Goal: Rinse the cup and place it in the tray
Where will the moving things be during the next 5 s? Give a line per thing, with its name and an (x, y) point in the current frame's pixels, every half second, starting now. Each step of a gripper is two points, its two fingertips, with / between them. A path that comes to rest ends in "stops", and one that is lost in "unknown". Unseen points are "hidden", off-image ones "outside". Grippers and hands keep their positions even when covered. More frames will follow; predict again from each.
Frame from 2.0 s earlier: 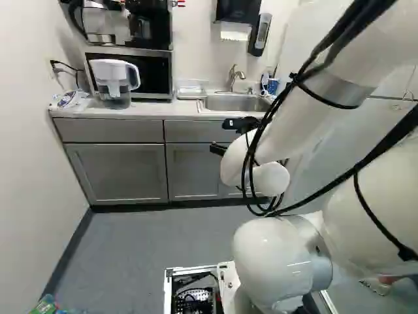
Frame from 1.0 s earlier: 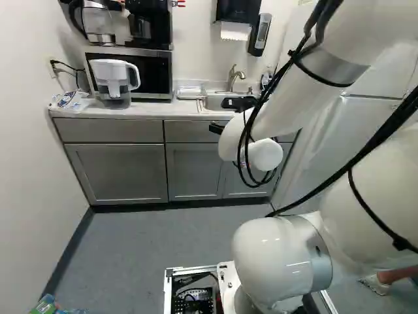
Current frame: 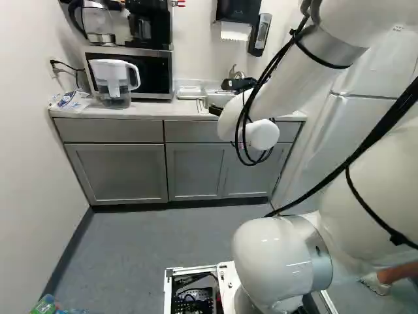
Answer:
black robot gripper: (211, 109)/(244, 109) (211, 100)/(244, 99) (211, 92)/(244, 92) (211, 85)/(244, 85) (211, 78)/(244, 77) (211, 70)/(244, 70) (211, 63)/(244, 63) (211, 57)/(244, 57) (211, 53)/(245, 53) (212, 50)/(245, 50) (212, 49)/(245, 49)

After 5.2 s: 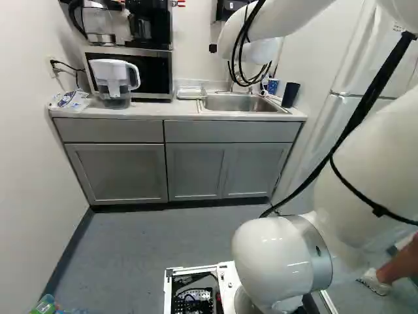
dark blue cup: (291, 95) (291, 95) (293, 96) (298, 97) (296, 98) (287, 98) (276, 98) (279, 99) stops
metal faucet handle: (233, 69) (233, 69) (233, 70) (234, 70) (230, 71) (218, 71) (204, 71) stops

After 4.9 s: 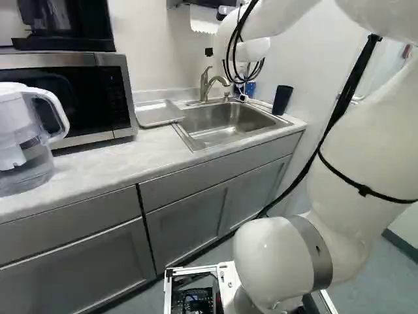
black robot gripper: (208, 52)/(240, 52) (206, 57)/(236, 57) (207, 61)/(235, 61) (208, 64)/(235, 63) (209, 66)/(235, 66) (209, 66)/(234, 65) (208, 65)/(232, 65) (208, 63)/(232, 63) (209, 63)/(234, 63) (213, 63)/(239, 63) (217, 63)/(244, 63)

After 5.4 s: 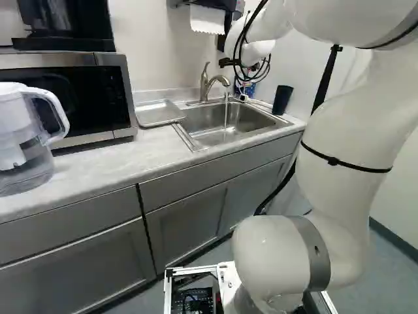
black robot gripper: (221, 63)/(248, 63) (223, 61)/(251, 63) (231, 59)/(261, 60) (238, 59)/(268, 61) (244, 59)/(275, 61) (250, 59)/(281, 61) (257, 61)/(289, 65) (264, 64)/(296, 68) (269, 68)/(301, 73) (272, 73)/(302, 79) (276, 78)/(304, 86)

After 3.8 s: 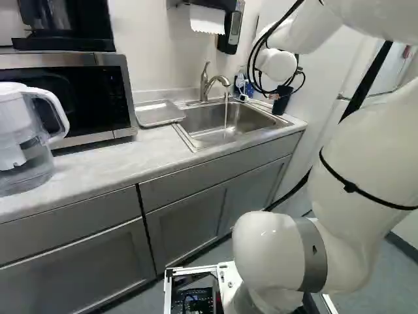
black robot gripper: (268, 65)/(300, 70) (271, 71)/(302, 77) (274, 76)/(303, 84) (277, 82)/(304, 90) (279, 87)/(304, 96) (279, 92)/(303, 101) (277, 97)/(299, 106) (274, 99)/(296, 108) (272, 99)/(292, 107) stops

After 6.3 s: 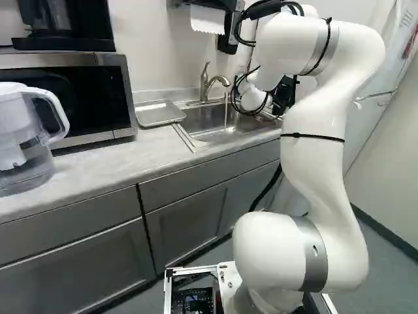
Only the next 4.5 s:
dark blue cup: (282, 100) (282, 100) (281, 97) (278, 91) (272, 85) (266, 82) (263, 83) (262, 83) (261, 83) (258, 84)
black robot gripper: (274, 99)/(291, 105) (275, 99)/(289, 105) (275, 96)/(288, 101) (271, 90)/(285, 94) (265, 83)/(280, 86) (259, 80)/(274, 84) (256, 81)/(272, 84) (254, 81)/(270, 84) (253, 81)/(269, 84) (250, 82)/(266, 84)

